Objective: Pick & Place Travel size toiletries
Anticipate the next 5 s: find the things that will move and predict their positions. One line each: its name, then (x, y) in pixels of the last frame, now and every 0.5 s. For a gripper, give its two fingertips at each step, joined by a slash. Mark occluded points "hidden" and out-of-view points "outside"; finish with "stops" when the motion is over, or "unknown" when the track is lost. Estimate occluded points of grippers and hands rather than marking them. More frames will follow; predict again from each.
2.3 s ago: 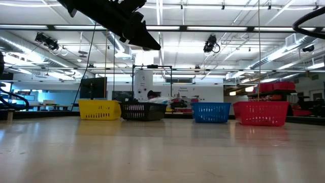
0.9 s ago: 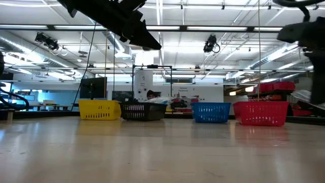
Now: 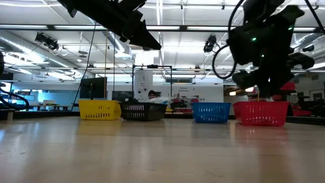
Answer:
clear plastic toiletry packet: (265, 105) (262, 117) stops
robot's left gripper: (157, 47)/(160, 48) (156, 48)/(160, 48) (122, 24)/(128, 28) (83, 13)/(89, 13) (69, 37)/(76, 36) (75, 43)/(81, 41) (90, 39)/(93, 36) (93, 42)/(93, 38) (93, 44)/(93, 42) stops
robot's right gripper: (264, 96)/(271, 94) (240, 98)/(248, 96) (209, 67)/(209, 65) (203, 19)/(201, 22) (229, 5)/(224, 10) (258, 18)/(252, 24) (274, 17)/(266, 22) (275, 23)/(266, 28) (275, 29)/(266, 34) (269, 34)/(261, 38) (267, 40)/(258, 45)

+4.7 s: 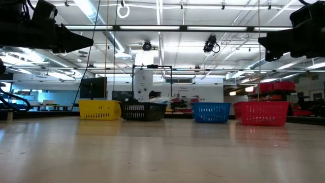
robot's left gripper: (93, 44)/(93, 42) (93, 44)/(93, 42) (93, 44)/(93, 42) (93, 44)/(93, 42) (93, 43)/(93, 42) (87, 32)/(88, 28) (86, 30)/(87, 26) (86, 30)/(87, 26) (89, 45)/(88, 41) (88, 49)/(87, 45) (88, 48)/(87, 45)
robot's right gripper: (267, 36)/(259, 41) (266, 42)/(258, 46) (266, 42)/(258, 46) (266, 41)/(258, 45) (266, 40)/(258, 45) (266, 41)/(258, 46) (265, 45)/(257, 49) (264, 51)/(256, 55) (263, 47)/(255, 51) (261, 48)/(253, 52) (259, 56)/(252, 60)

